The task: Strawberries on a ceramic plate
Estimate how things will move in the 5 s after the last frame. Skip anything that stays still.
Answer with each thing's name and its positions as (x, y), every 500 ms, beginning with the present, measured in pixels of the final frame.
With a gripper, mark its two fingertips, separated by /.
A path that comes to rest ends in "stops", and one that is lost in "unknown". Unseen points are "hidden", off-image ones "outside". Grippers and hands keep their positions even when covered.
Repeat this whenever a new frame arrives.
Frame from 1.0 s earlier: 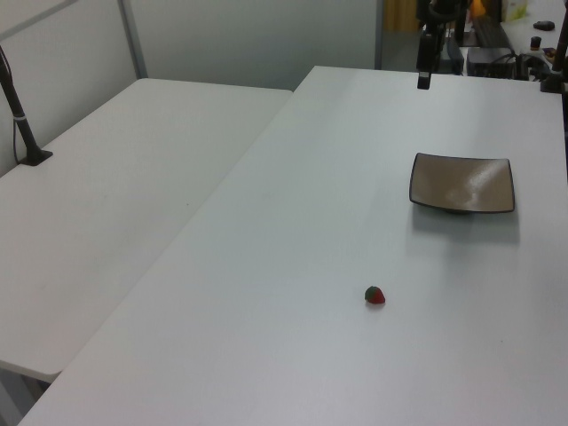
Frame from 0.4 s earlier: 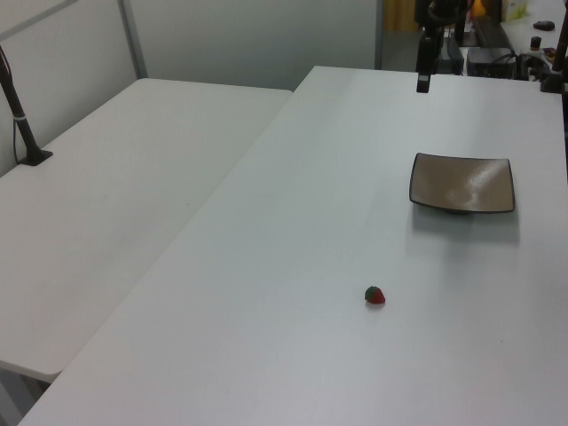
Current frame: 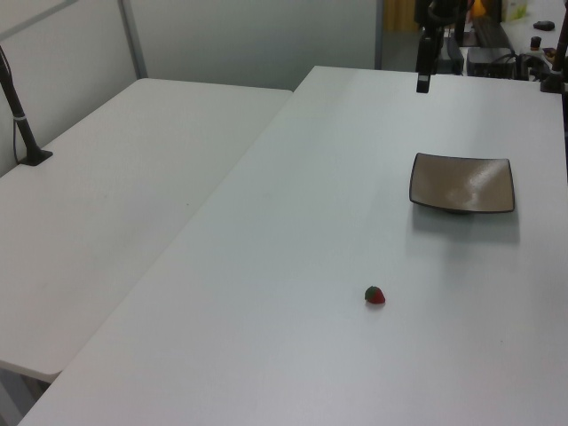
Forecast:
red strawberry: (375, 296) (375, 296) (375, 296) (375, 296) (375, 296) (375, 296) (375, 296) (375, 296) (375, 296) (375, 288) (376, 243)
gripper: (430, 76)/(423, 93) (428, 83)/(421, 99) (416, 74)/(412, 90) (412, 112)/(404, 131) (395, 168)/(384, 191) (384, 208)/(373, 233) (384, 246)/(373, 273) (383, 277)/(372, 306) (382, 291)/(375, 314) (379, 297)/(376, 307) (379, 247)/(376, 256)

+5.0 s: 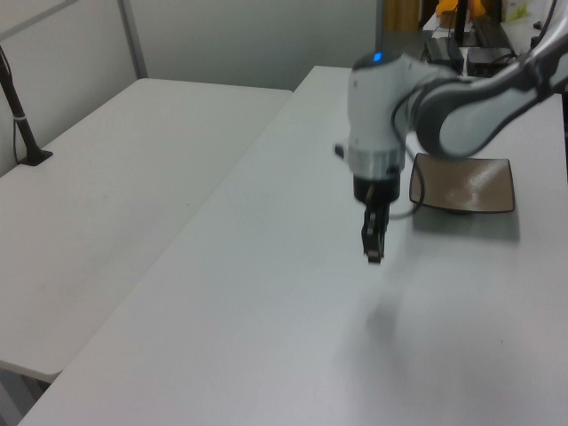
red strawberry: (374, 251) (402, 172) (429, 116) (448, 125) (451, 163) (454, 186) (455, 192) stops
gripper: (378, 256)/(375, 266) (396, 167)/(392, 175) (436, 115)/(436, 122) (452, 125)/(454, 130) (455, 165)/(457, 170) (458, 188)/(459, 195) (458, 188)/(460, 198) (440, 143)/(440, 161) (438, 64)/(436, 80) (431, 63)/(429, 77) (419, 61)/(416, 74)

